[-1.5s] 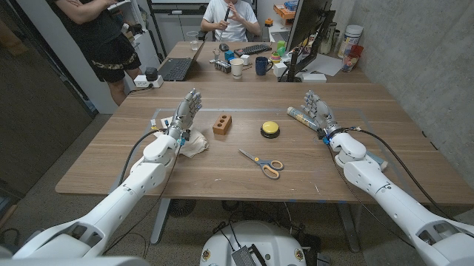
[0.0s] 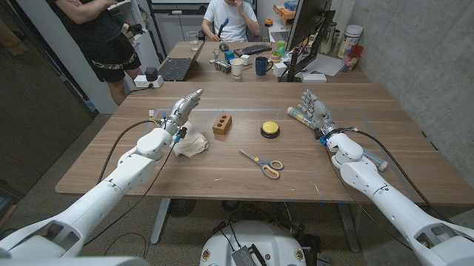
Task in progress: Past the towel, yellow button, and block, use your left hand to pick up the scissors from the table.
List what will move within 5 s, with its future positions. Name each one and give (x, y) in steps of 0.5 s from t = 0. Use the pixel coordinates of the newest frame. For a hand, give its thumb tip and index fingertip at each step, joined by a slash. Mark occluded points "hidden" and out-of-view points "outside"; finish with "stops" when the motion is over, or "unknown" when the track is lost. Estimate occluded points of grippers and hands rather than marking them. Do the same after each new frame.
left robot hand: (197, 103)/(201, 90) (202, 102)/(203, 89) (207, 100)/(205, 89) (212, 98)/(207, 88) (216, 101)/(214, 88) (219, 103)/(221, 89) (223, 106)/(228, 90) (224, 110)/(232, 94) (225, 117)/(237, 100) (230, 123)/(246, 107) (236, 127)/(250, 114)
right robot hand: (299, 106)/(307, 91) (301, 103)/(308, 88) (302, 100)/(310, 86) (304, 98)/(311, 83) (305, 96)/(313, 82) (306, 95)/(314, 81) (307, 93)/(315, 79) (306, 90)/(315, 75) (305, 88)/(314, 72) stops

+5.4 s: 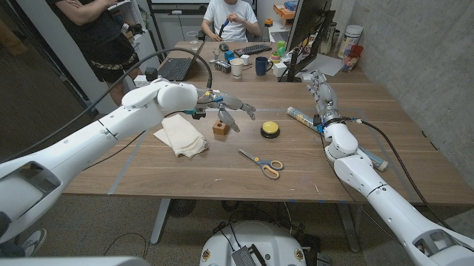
left robot hand: (238, 132)/(254, 119) (241, 135)/(256, 124) (244, 142)/(260, 131) (247, 149)/(264, 138) (245, 152)/(262, 140) (244, 155)/(261, 143) (244, 158)/(260, 146) (244, 160)/(261, 149) (246, 162)/(263, 152) (247, 163)/(264, 154) (249, 164)/(265, 156)
right robot hand: (307, 86)/(315, 70) (307, 83)/(316, 68) (308, 79)/(317, 65) (310, 76)/(318, 61) (309, 76)/(318, 61) (309, 76)/(316, 61) (308, 76)/(315, 61) (308, 76)/(316, 61) (308, 76)/(317, 62) stops

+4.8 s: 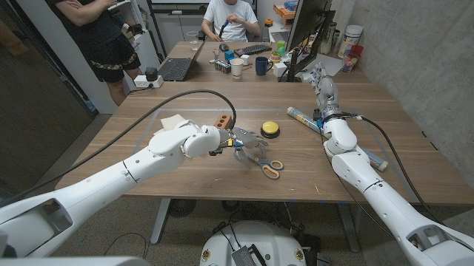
left robot hand: (248, 164)/(264, 156) (250, 165)/(265, 157) (251, 165)/(265, 157) (253, 166)/(266, 158) (254, 166)/(266, 159) (255, 166)/(265, 159) (256, 165)/(264, 159) (256, 165)/(264, 159) (257, 165)/(265, 159) stops
right robot hand: (310, 78)/(319, 64) (310, 79)/(320, 65) (311, 81)/(321, 67) (312, 83)/(322, 68) (312, 85)/(323, 69) (312, 86)/(322, 71) (312, 88)/(322, 73) stops

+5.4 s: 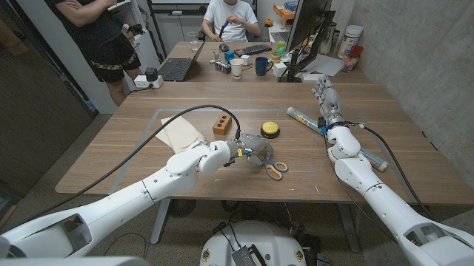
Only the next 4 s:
gray and yellow scissors: (268, 166) (269, 161) (270, 157) (270, 152) (270, 144) (269, 135) (268, 126) (267, 120) (266, 118)
left robot hand: (261, 164)/(267, 160) (262, 160)/(268, 156) (262, 156)/(269, 151) (262, 151)/(270, 146) (262, 144)/(269, 139) (261, 135)/(268, 130) (260, 126)/(267, 121) (259, 119)/(267, 114) (258, 117)/(267, 112)
right robot hand: (313, 90)/(324, 75) (313, 88)/(324, 73) (314, 87)/(325, 71) (314, 85)/(326, 69) (313, 82)/(325, 66) (312, 79)/(322, 63) (311, 76)/(320, 61) (310, 74)/(318, 59) (310, 74)/(317, 58)

